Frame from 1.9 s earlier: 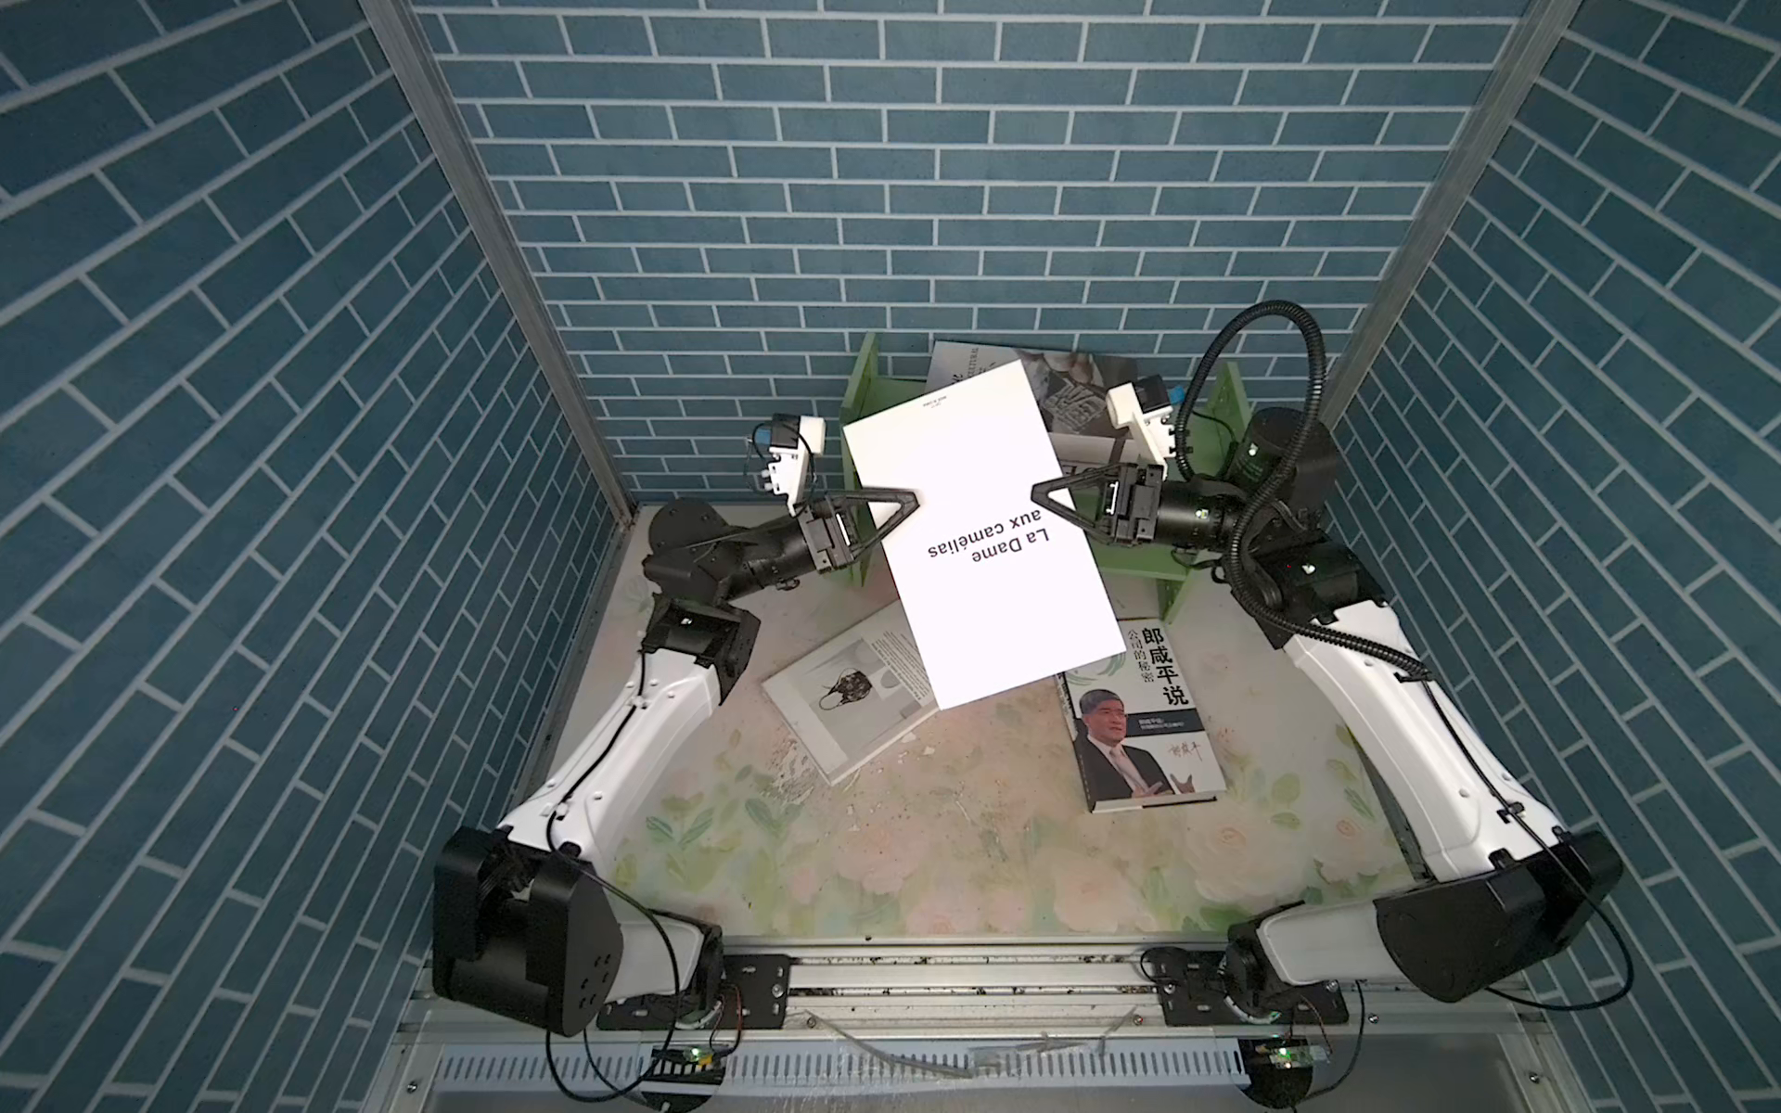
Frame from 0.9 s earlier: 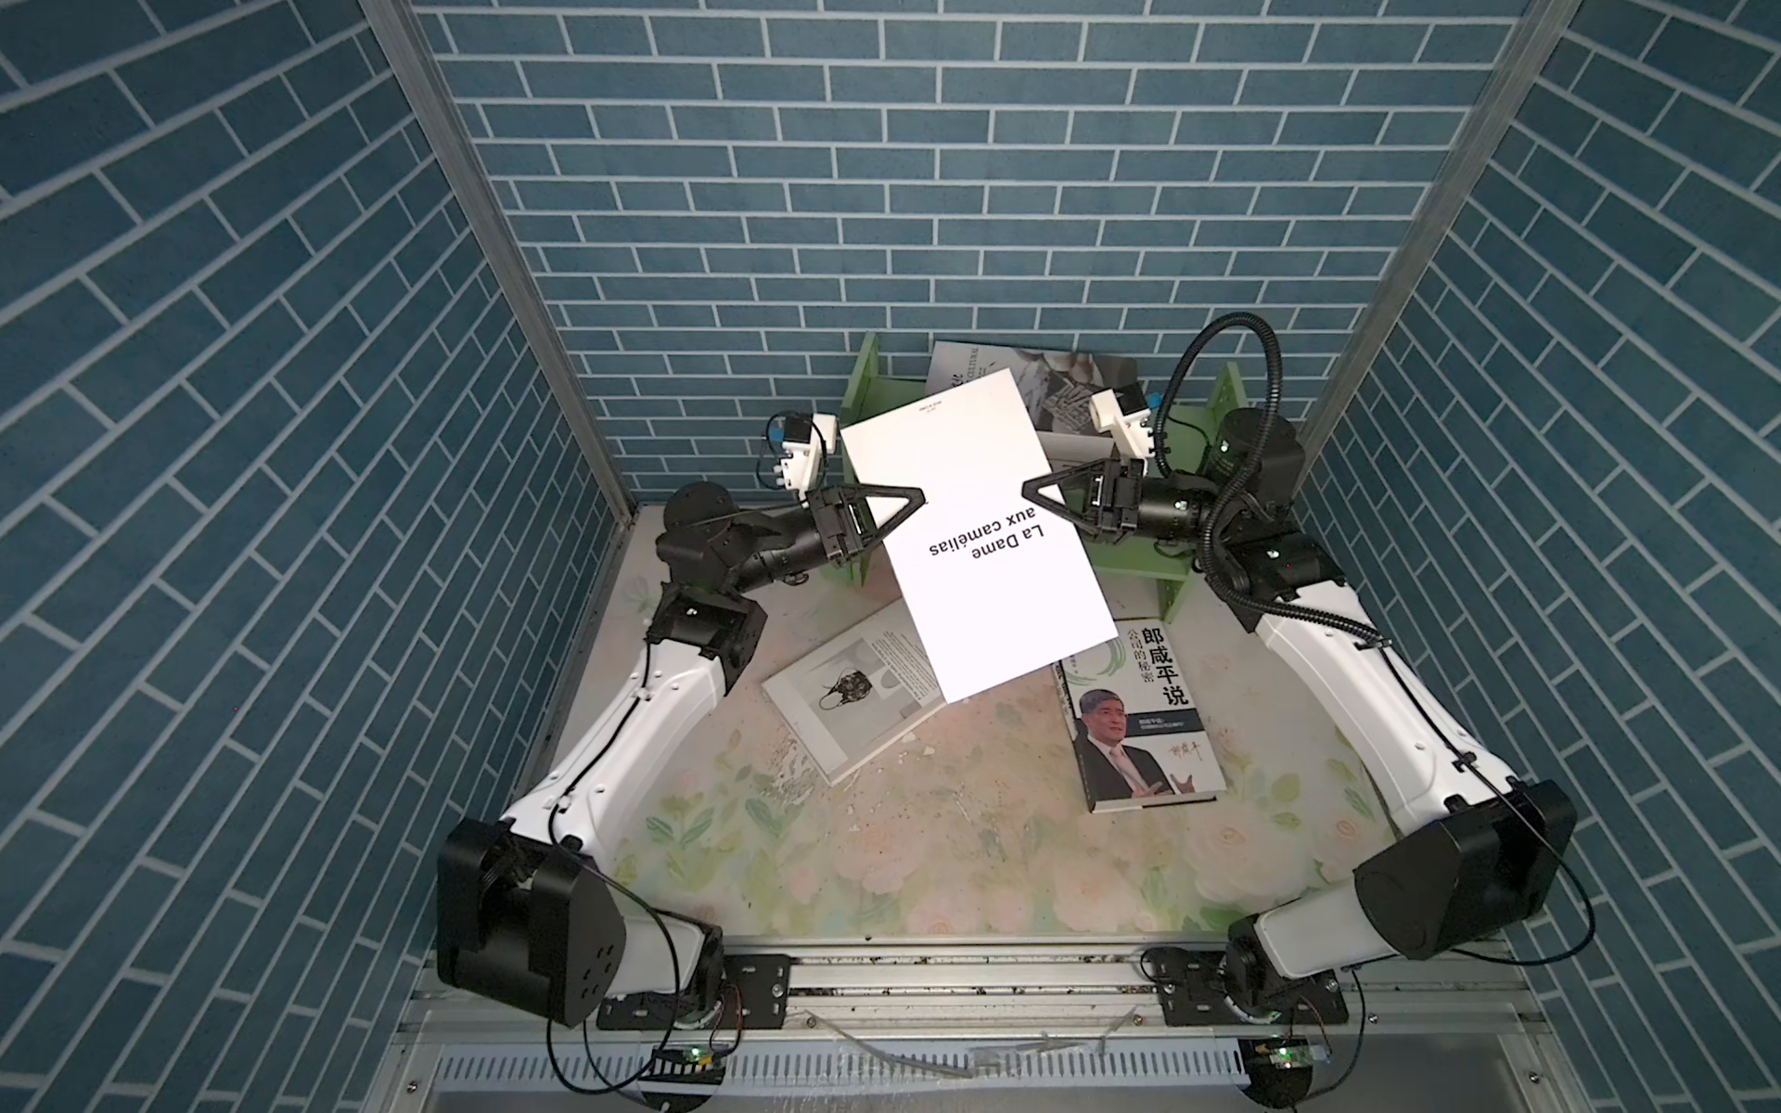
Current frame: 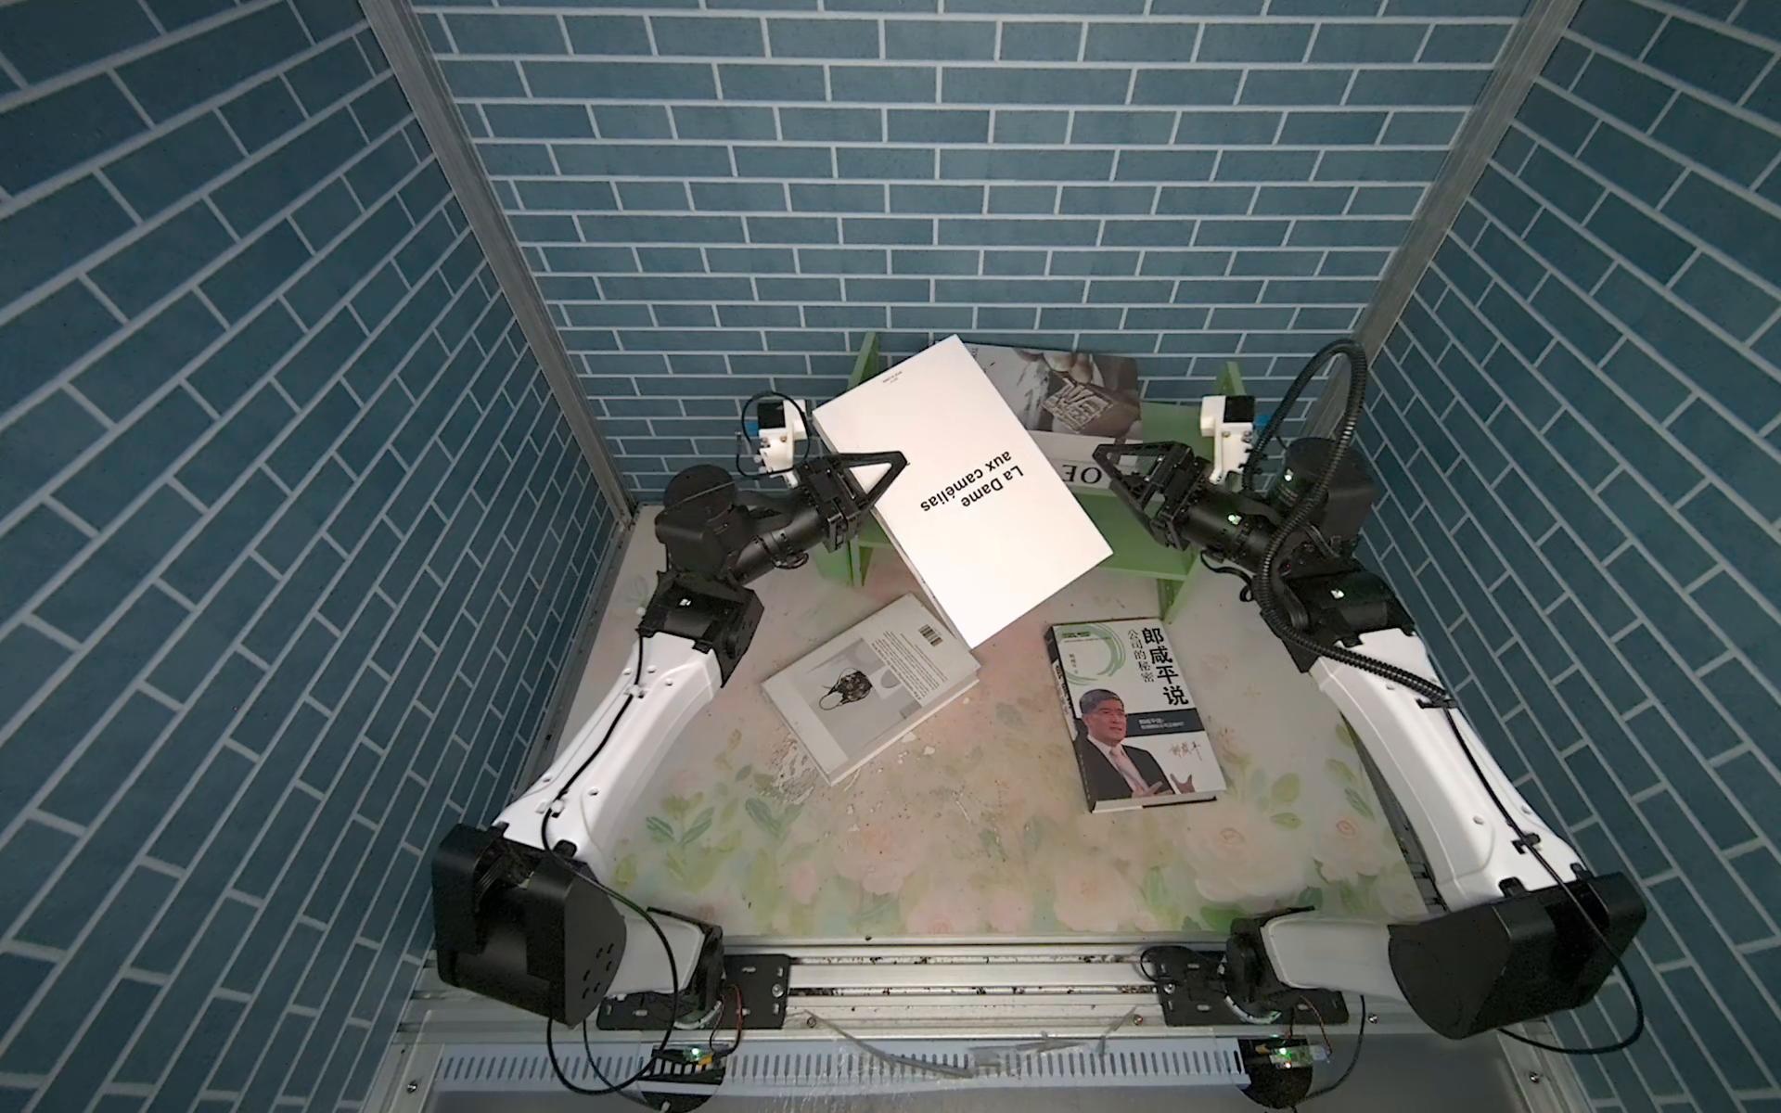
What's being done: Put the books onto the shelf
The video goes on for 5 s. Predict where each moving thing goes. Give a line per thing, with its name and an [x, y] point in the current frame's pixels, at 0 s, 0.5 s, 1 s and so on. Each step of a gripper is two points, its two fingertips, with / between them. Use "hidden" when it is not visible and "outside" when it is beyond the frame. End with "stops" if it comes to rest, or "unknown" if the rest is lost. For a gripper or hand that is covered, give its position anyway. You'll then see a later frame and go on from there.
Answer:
white La Dame aux camélias book: [963, 490] [928, 419] [926, 395] [912, 440] [895, 528] [888, 615] [916, 649] [943, 650] [949, 644] [953, 634] [983, 587]
robot's left gripper: [901, 468]/[903, 459] [862, 411]/[864, 399] [871, 380]/[875, 368] [892, 407]/[909, 410] [889, 523]/[907, 534] [913, 618]/[928, 632] [946, 652]/[955, 666] [985, 664]/[991, 677] [992, 660]/[999, 675] [938, 630]/[998, 698] [780, 578]/[862, 596]
robot's right gripper: [1096, 452]/[1111, 480] [1117, 452]/[1132, 479] [1121, 455]/[1133, 479] [1122, 443]/[1134, 469] [1102, 450]/[1108, 485] [1058, 518]/[1064, 563] [1033, 562]/[1042, 614] [1021, 582]/[1029, 630] [1023, 607]/[1026, 622] [1028, 597]/[1031, 612] [1054, 546]/[1058, 555]

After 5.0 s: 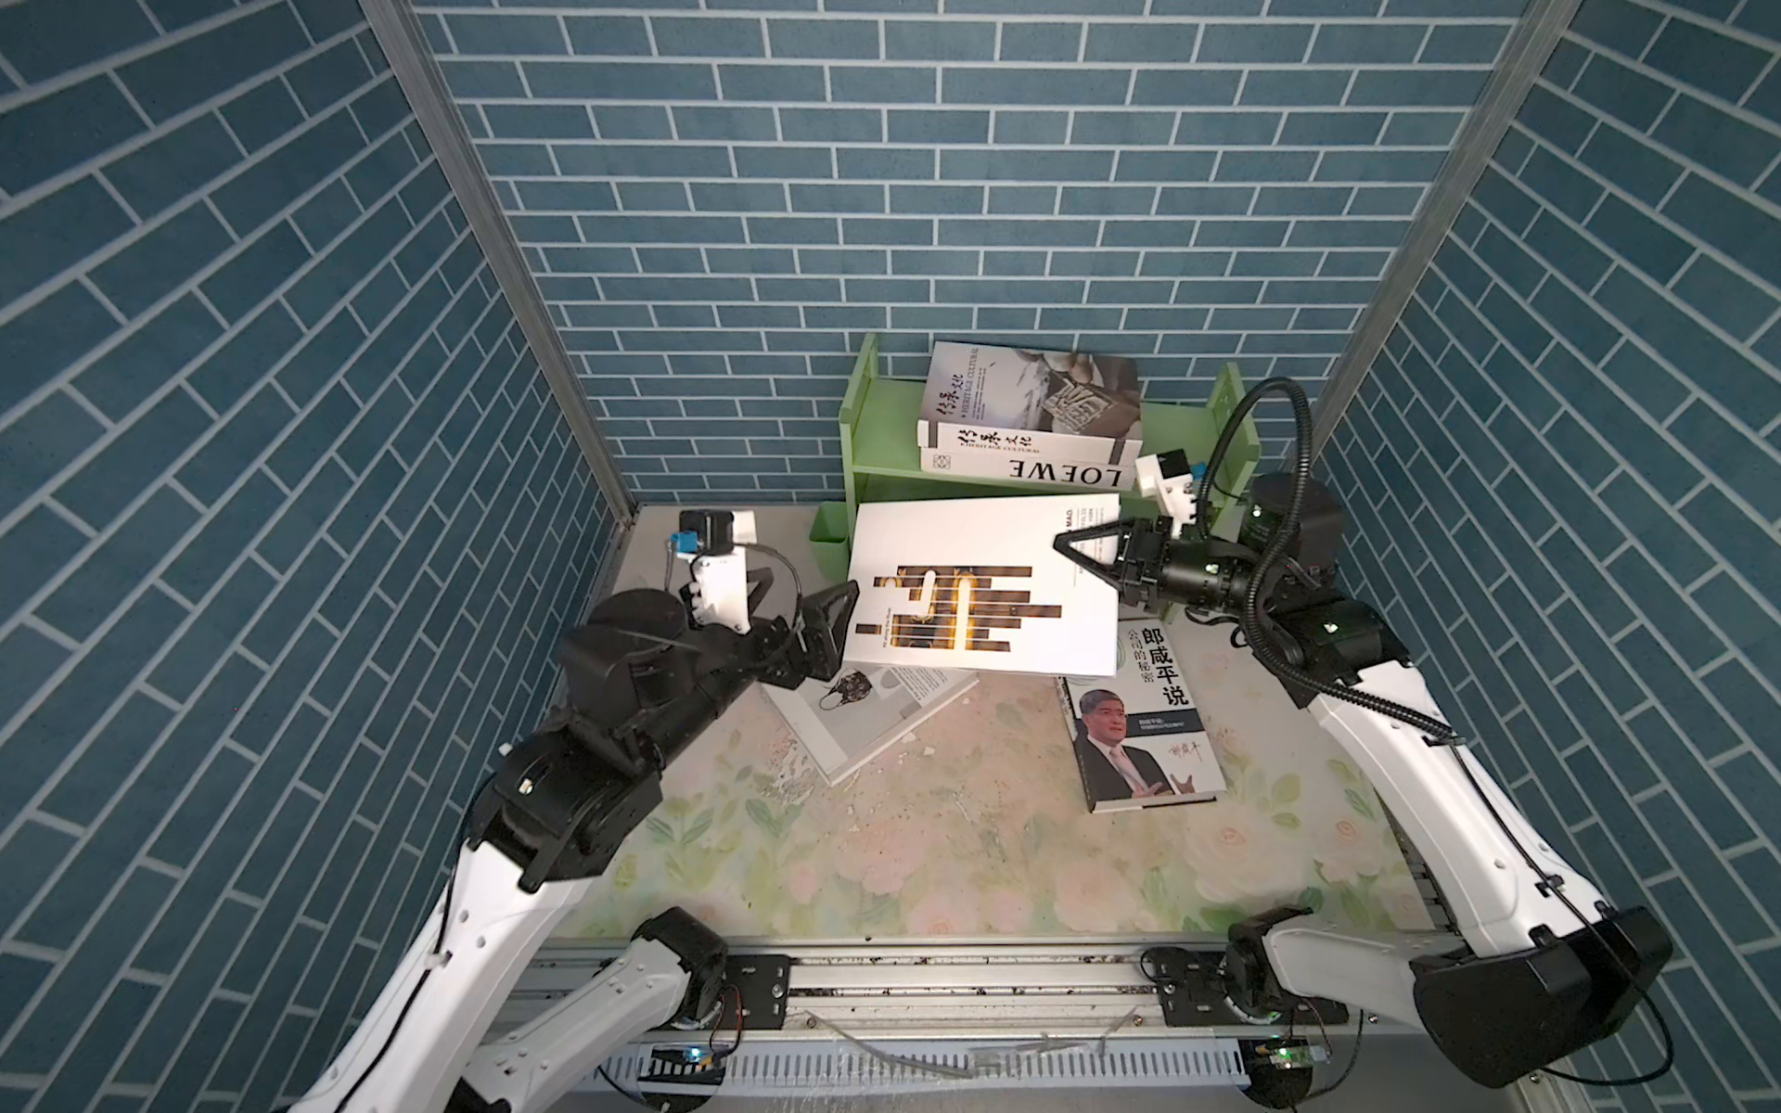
white La Dame aux camélias book: [985, 584] [1032, 481] [1029, 449] [1032, 431] [1034, 425] [1036, 401] [1030, 358] stops
robot's left gripper: [780, 574]/[861, 587] [847, 511]/[852, 476] [871, 496]/[874, 473] [916, 476]/[920, 460] [914, 465]/[917, 453] [933, 429]/[935, 419] [937, 381]/[941, 369] [947, 368]/[953, 355] stops
robot's right gripper: [1059, 541]/[1062, 549] [1122, 449]/[1122, 457] [1126, 409]/[1121, 422] [1127, 402]/[1121, 415] [1127, 401]/[1122, 413] [1135, 378]/[1127, 398] [1173, 357]/[1175, 394] [1187, 378]/[1217, 409] [1149, 393]/[1187, 417] [1145, 352]/[1187, 373] [1116, 381]/[1159, 400]

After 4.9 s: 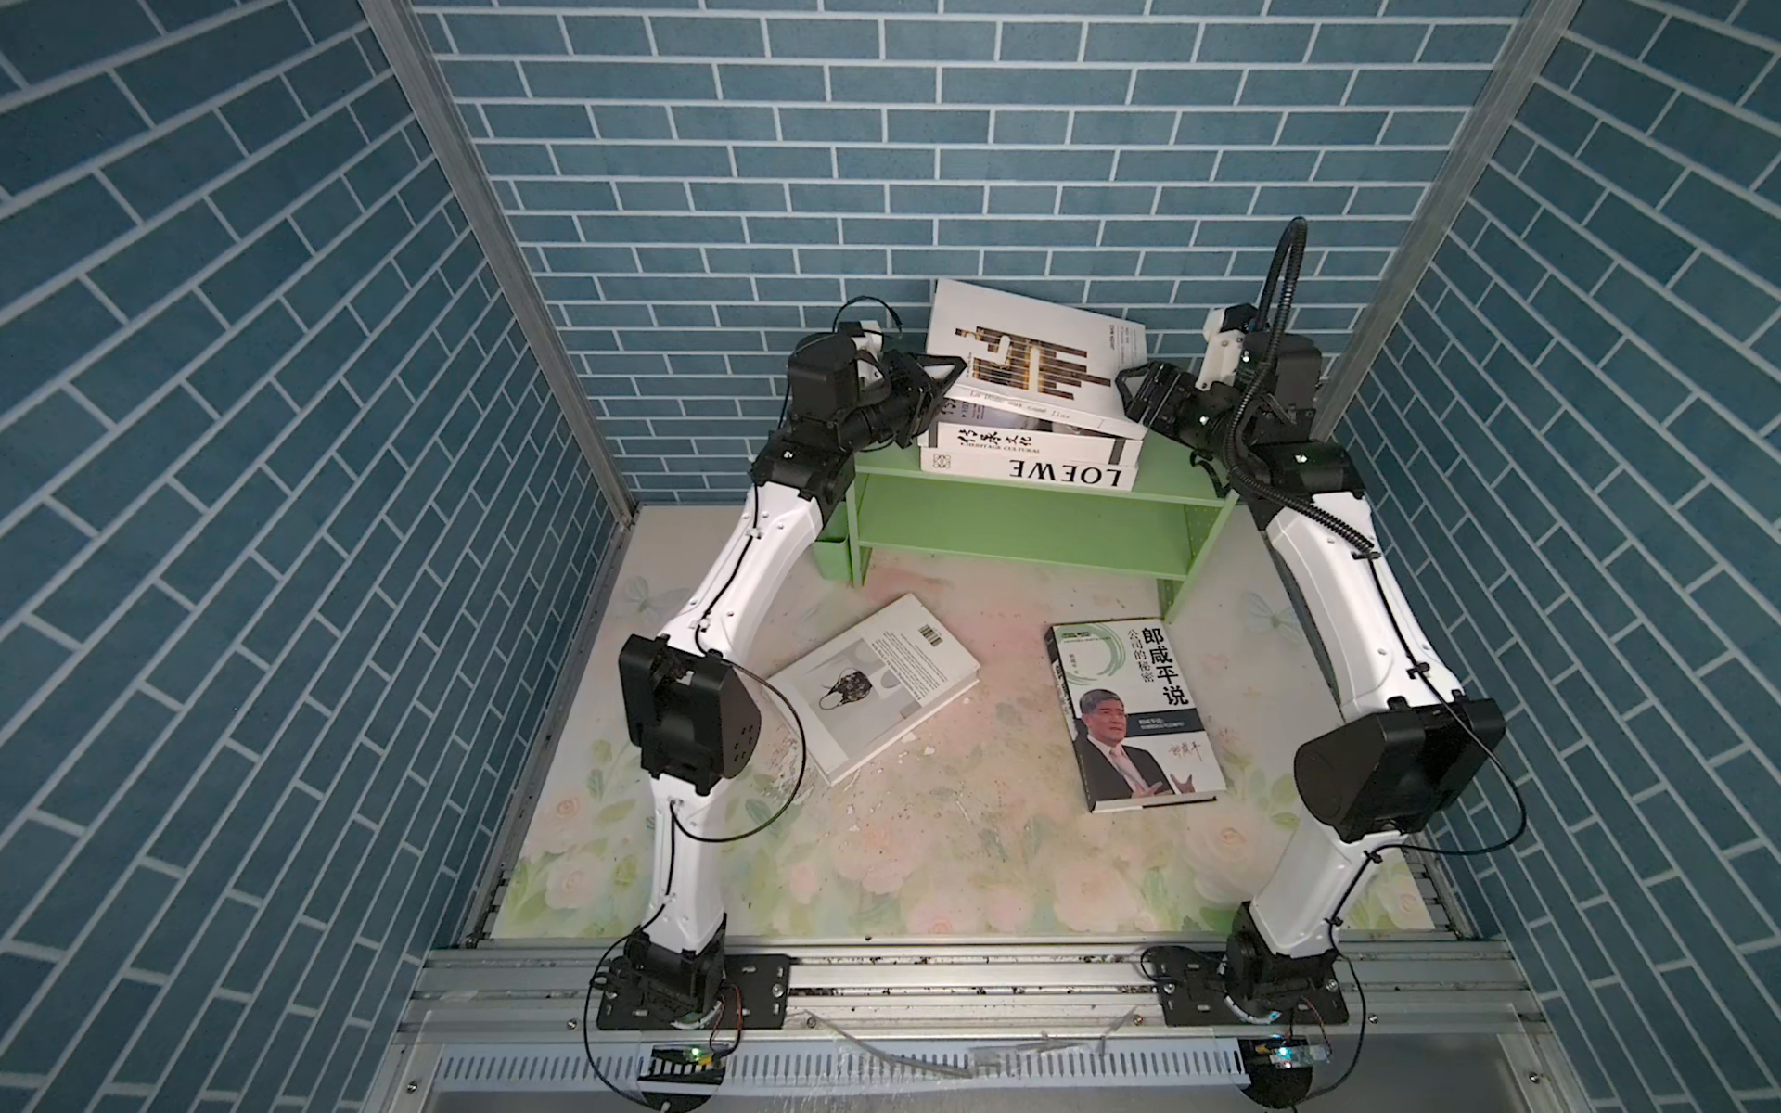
robot's left gripper: [957, 377]/[963, 362] [955, 382]/[963, 362] [948, 402]/[968, 359] [909, 400]/[939, 357] [884, 393]/[924, 363] [885, 424]/[933, 422] [889, 421]/[933, 423] [892, 413]/[929, 414] stops

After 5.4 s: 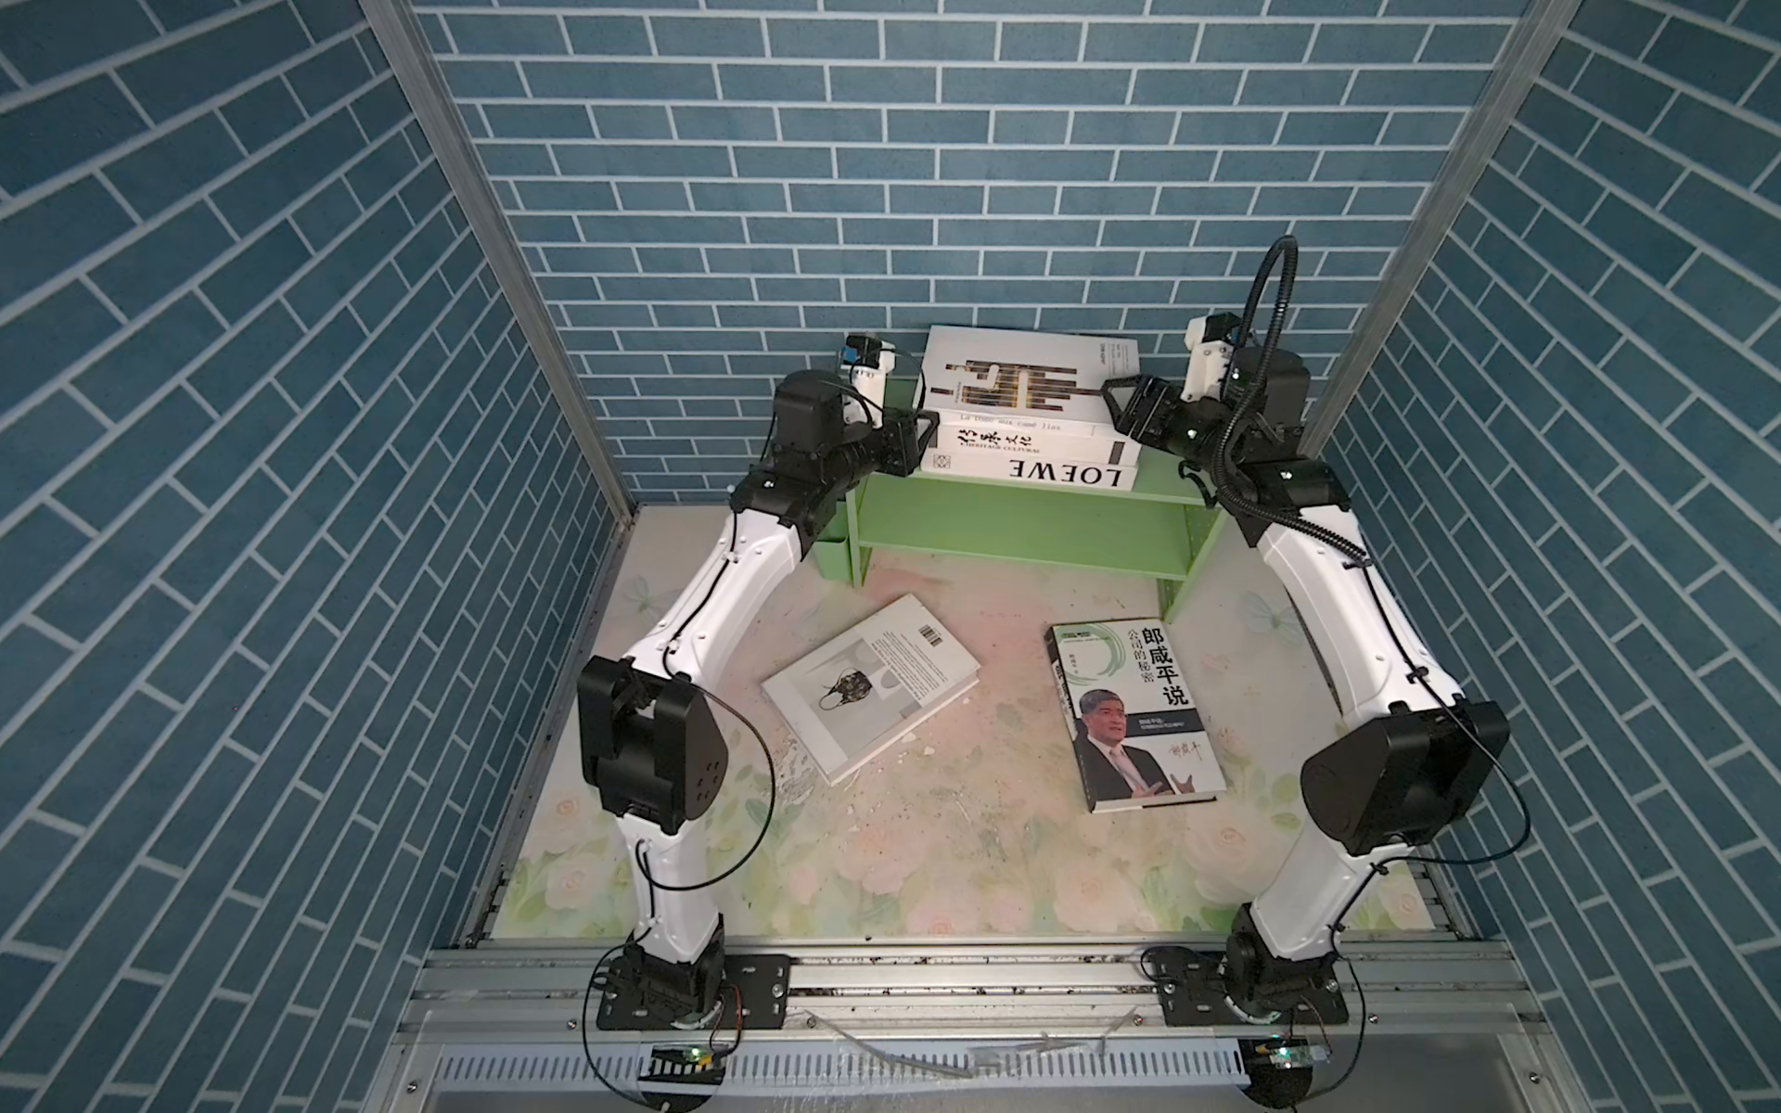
robot's left gripper: [915, 415]/[939, 418] [920, 423]/[944, 426] [922, 423]/[946, 427] [914, 421]/[955, 429] [899, 397]/[942, 400] [901, 388]/[941, 385] [904, 394]/[941, 386] [919, 408]/[956, 398] [928, 399]/[964, 390] stops

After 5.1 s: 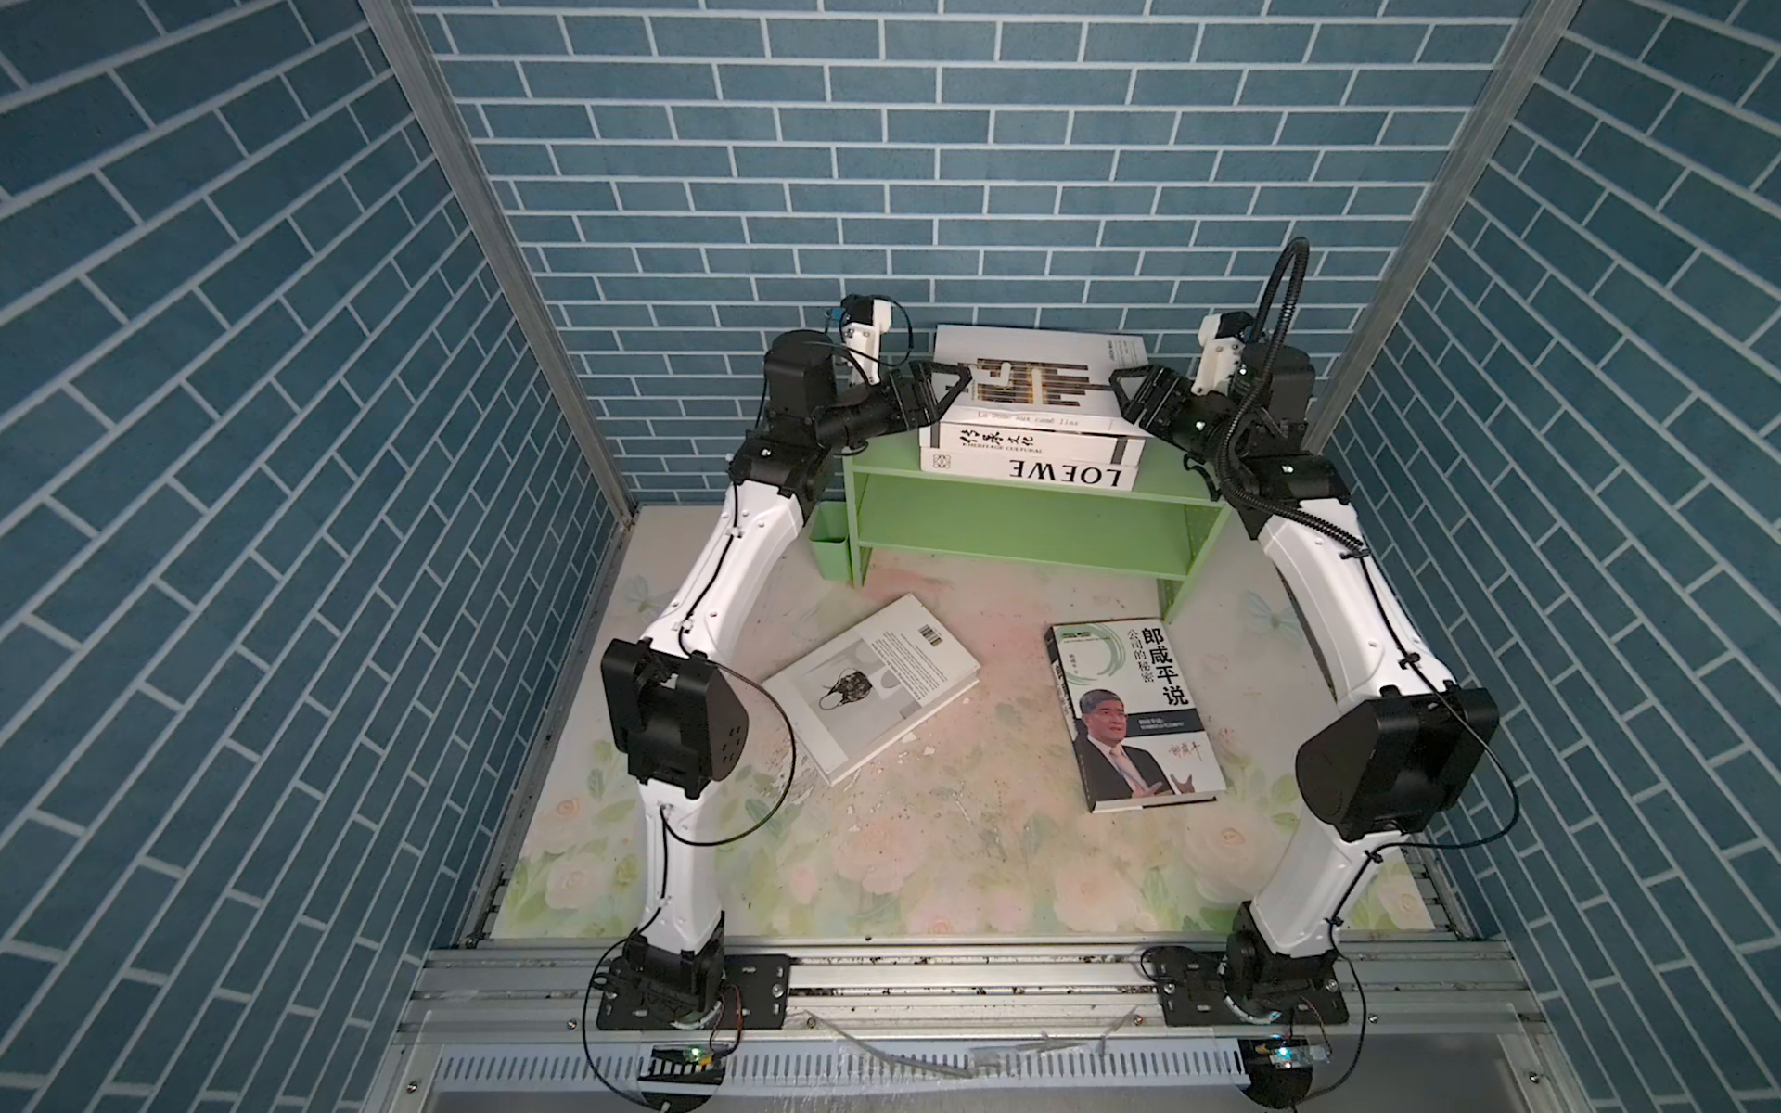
robot's left gripper: [933, 384]/[969, 374] [926, 384]/[962, 372] [923, 383]/[960, 370] [920, 390]/[962, 376] [893, 394]/[937, 379] [829, 459]/[883, 445] [781, 649]/[836, 618] [837, 711]/[895, 690] [886, 714]/[947, 699] [933, 724]/[994, 710] [975, 726]/[1035, 713]
robot's right gripper: [1111, 375]/[1147, 395] [1103, 376]/[1139, 395] [1101, 376]/[1136, 395] [1102, 377]/[1139, 397] [1121, 373]/[1166, 394] [1152, 428]/[1201, 447] [1160, 609]/[1210, 631] [1172, 663]/[1228, 700] [1179, 696]/[1229, 739] [1164, 690]/[1203, 727] [1108, 688]/[1141, 716]

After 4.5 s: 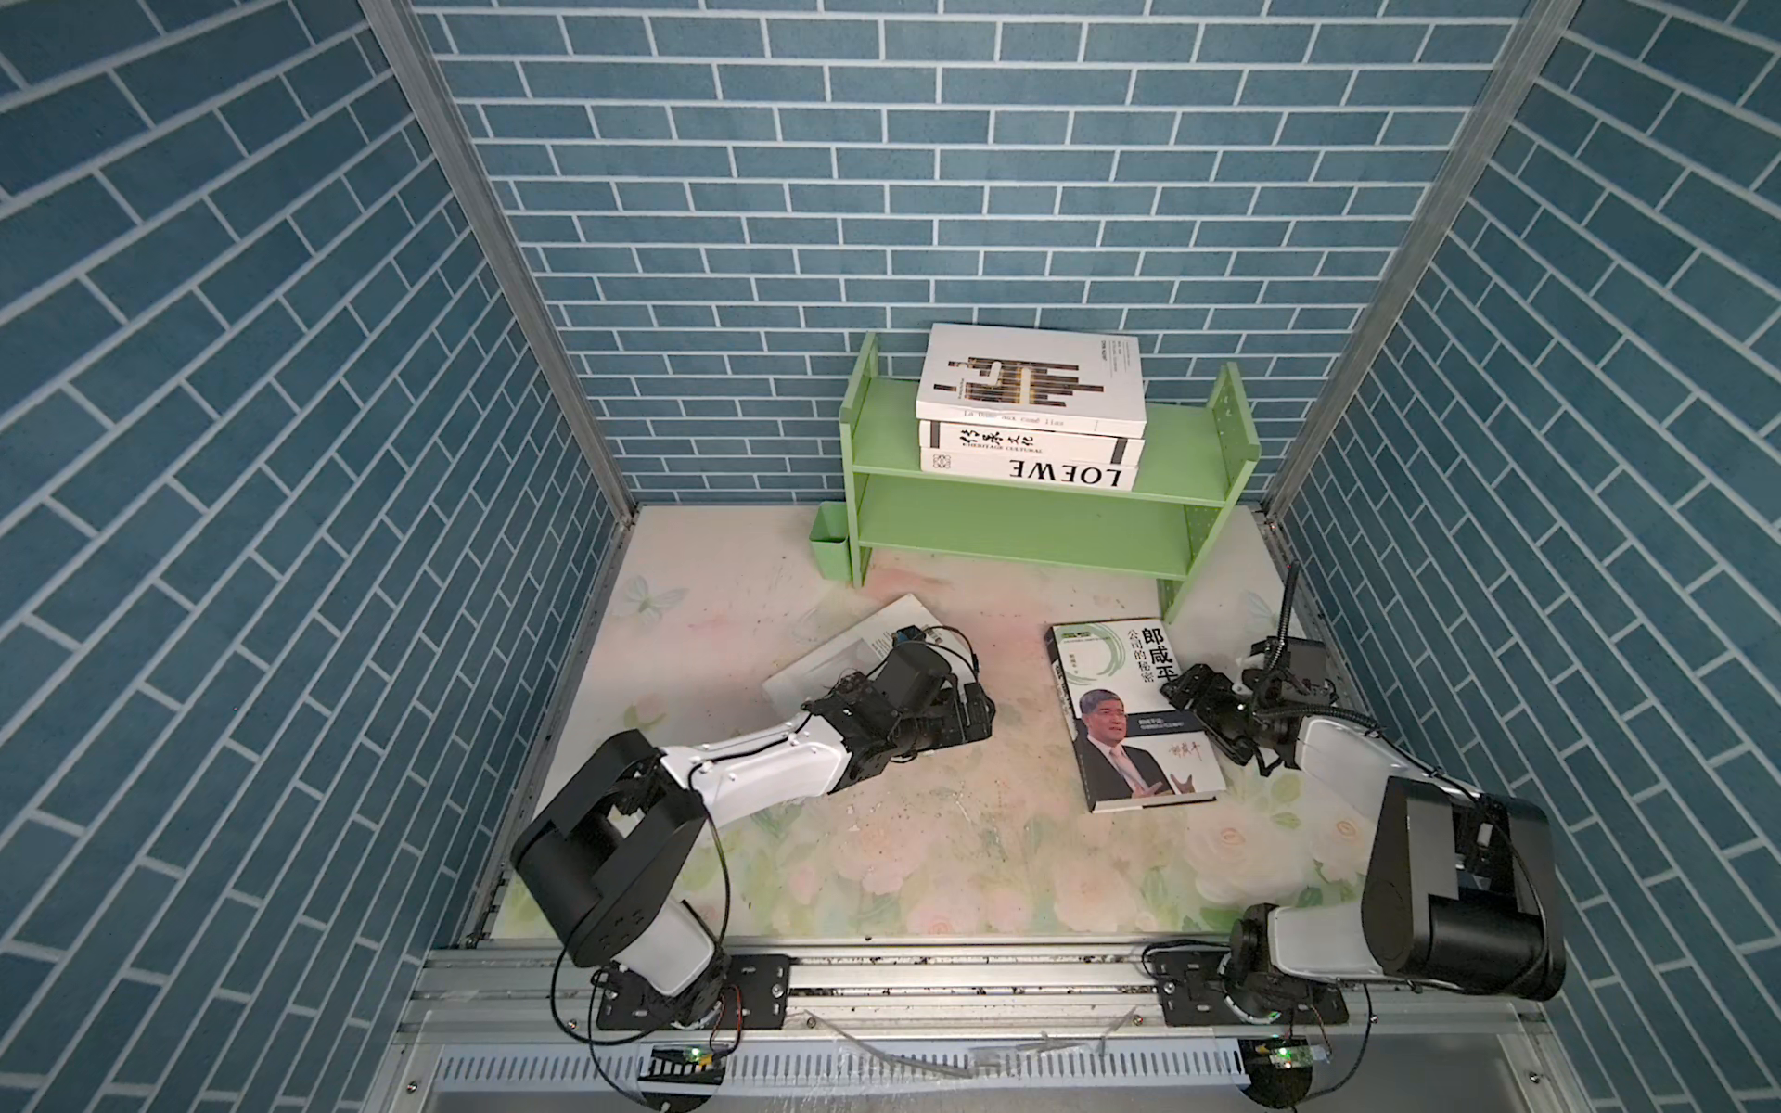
book with man's portrait: [1133, 712] [1102, 706] [1078, 700] [1081, 693] [1081, 677] [1058, 668] [1005, 674] [975, 684] [977, 684] [980, 679] [981, 667]
robot's left gripper: [933, 724]/[994, 710] [975, 726]/[1035, 713] [991, 724]/[1050, 708] [1018, 730]/[1074, 711] [1029, 710]/[1078, 683] [1015, 680]/[1066, 654] [951, 702]/[1008, 676] [872, 712]/[929, 680] [919, 693]/[964, 663] [942, 678]/[966, 660] [946, 670]/[962, 657]
robot's right gripper: [1164, 690]/[1203, 727] [1107, 688]/[1141, 716] [1117, 685]/[1152, 713] [1108, 684]/[1125, 701] [1116, 670]/[1127, 685] [1094, 664]/[1106, 679] [1027, 670]/[1041, 684] [1009, 675]/[1024, 689] stops

